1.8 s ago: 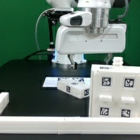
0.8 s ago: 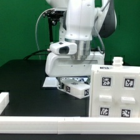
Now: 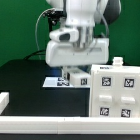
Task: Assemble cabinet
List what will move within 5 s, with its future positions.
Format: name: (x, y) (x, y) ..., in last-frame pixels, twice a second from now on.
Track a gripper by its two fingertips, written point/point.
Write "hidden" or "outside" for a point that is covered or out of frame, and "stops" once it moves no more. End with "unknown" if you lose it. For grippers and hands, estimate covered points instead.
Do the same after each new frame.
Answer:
white cabinet top block: (77, 77) (85, 59) (95, 45) (99, 43) (119, 39) (118, 43) (122, 52) (122, 55) (122, 58) (121, 59) (119, 59)
gripper: (69, 78)/(85, 77) (75, 61)/(92, 60) (83, 46)/(101, 45) (88, 42)/(107, 42) (105, 38)/(127, 39) (105, 43)/(127, 43) (108, 51)/(130, 52) (112, 53)/(133, 53) (110, 58)/(132, 59) (109, 58)/(132, 59) (108, 58)/(133, 60)

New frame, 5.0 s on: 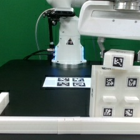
gripper: (108, 58)/(133, 60) (108, 58)/(130, 61) (112, 58)/(124, 62) (120, 58)/(119, 62) (119, 58)/(121, 62) (121, 48)/outside (114, 48)/outside (110, 49)/outside (111, 49)/outside (110, 52)/(131, 50) (112, 60)/(125, 57)

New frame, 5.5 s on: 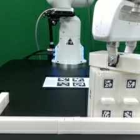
white cabinet top block: (118, 61) (120, 62) stops
gripper: (115, 62)/(125, 60) (110, 61)/(130, 61) (107, 60)/(133, 62) (108, 60)/(131, 64) (114, 60)/(127, 64) (122, 61)/(119, 65) (118, 57)/(122, 62) (116, 49)/(139, 51) (112, 50)/outside (108, 53)/outside (108, 53)/(134, 50)

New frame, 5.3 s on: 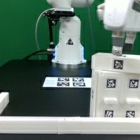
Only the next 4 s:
gripper: (120, 54)/(127, 51) (114, 64)/(123, 59) (112, 62)/(124, 60) (109, 60)/(131, 61) (108, 60)/(133, 62) (112, 59)/(131, 62) (116, 58)/(127, 63) (119, 59)/(125, 63) (122, 43)/(135, 44)

